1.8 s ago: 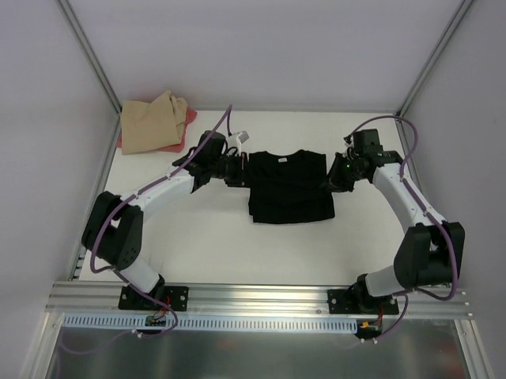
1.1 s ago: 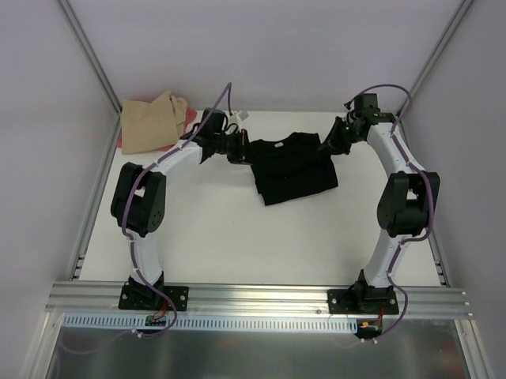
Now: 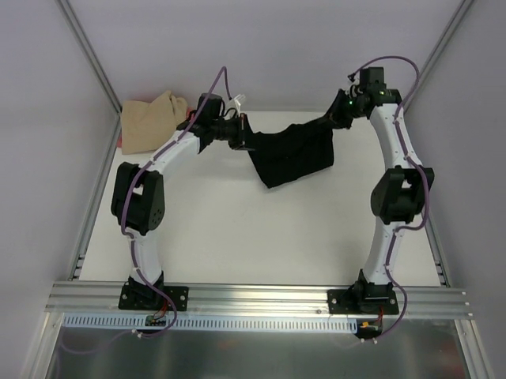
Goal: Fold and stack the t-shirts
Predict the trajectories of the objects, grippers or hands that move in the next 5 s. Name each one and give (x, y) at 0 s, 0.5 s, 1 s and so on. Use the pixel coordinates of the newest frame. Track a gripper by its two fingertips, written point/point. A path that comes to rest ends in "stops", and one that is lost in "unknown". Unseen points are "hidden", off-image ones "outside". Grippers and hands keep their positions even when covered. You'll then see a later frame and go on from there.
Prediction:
black t-shirt: (293, 152) (290, 146) (288, 142) (288, 142) (290, 150) (291, 172) (289, 188) stops
robot's left gripper: (263, 147)/(263, 147) (238, 142)/(250, 132) (253, 148)/(264, 138) (283, 140)/(293, 130) (283, 170)/(295, 158) (269, 194)/(285, 186) (242, 214)/(261, 211) (237, 214)/(252, 213) (226, 211)/(240, 214) (218, 226)/(234, 229) (218, 226)/(234, 229)
robot's right gripper: (319, 126)/(320, 126) (312, 118)/(321, 136) (312, 122)/(321, 138) (307, 125)/(314, 143) (305, 138)/(312, 156) (302, 169)/(313, 187) (297, 206)/(313, 221) (292, 179)/(315, 186) (254, 207)/(279, 199) (247, 219)/(271, 210) (236, 214)/(260, 206)

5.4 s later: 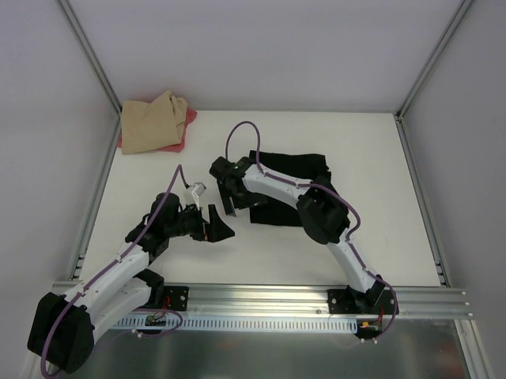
black t-shirt: (289, 188) (289, 188) (289, 189) (290, 191) (293, 194) (295, 195) (295, 197) (291, 199) (278, 194) (254, 168) (234, 151)
robot's left gripper: (218, 228)/(234, 231) (218, 229)/(234, 232) (218, 230)/(234, 232) (218, 231)/(234, 233) (238, 219)/(251, 213) (255, 207)/(260, 193) (256, 195)/(268, 187) (259, 193)/(259, 193) (253, 179)/(254, 179) (234, 152)/(235, 152) (213, 133)/(214, 133)
robot's right gripper: (238, 214)/(262, 207) (245, 213)/(269, 206) (249, 212)/(271, 207) (260, 210)/(260, 210) (272, 216)/(272, 216) (273, 212)/(273, 212) (271, 213)/(271, 213) (268, 212)/(268, 212) (267, 214)/(296, 209) (303, 218)/(333, 218) (311, 226)/(341, 225)

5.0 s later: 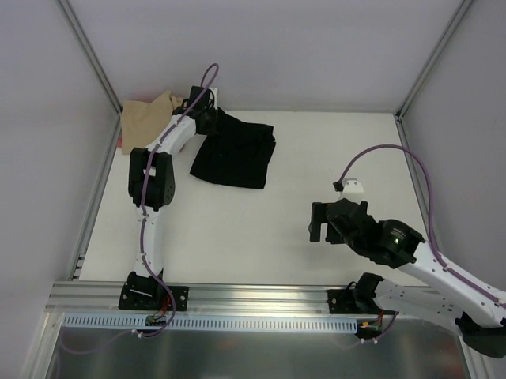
black t-shirt: (234, 151) (209, 134) (191, 129) (172, 117) (171, 109) (170, 102) (170, 94) (166, 86) (159, 95) (153, 105) (154, 114)
robot's left gripper: (213, 133)/(214, 133) (192, 114)/(193, 115) (170, 109)/(172, 109) (154, 94)/(156, 94) (152, 78)/(153, 79) (161, 73)/(162, 73) (161, 68)/(162, 68) (156, 61)/(157, 61) (136, 72)/(138, 72) (130, 88)/(131, 88) (120, 99)/(132, 98)
robot's right gripper: (311, 226)/(341, 225) (312, 232)/(342, 230) (316, 232)/(346, 231) (315, 235)/(344, 234) (311, 238)/(340, 236) stops

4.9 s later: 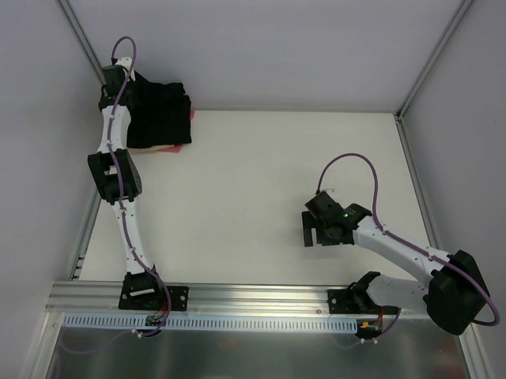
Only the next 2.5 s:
robot's left gripper: (131, 99)/(132, 98) (110, 102)/(137, 100) (160, 78)/(191, 78) (166, 162)/(196, 170) (168, 180)/(196, 189) (163, 178)/(192, 186)
robot's right gripper: (311, 242)/(338, 240) (306, 240)/(334, 238) (309, 235)/(337, 234) (328, 228)/(357, 225) (345, 211)/(378, 208) (355, 209)/(389, 208)

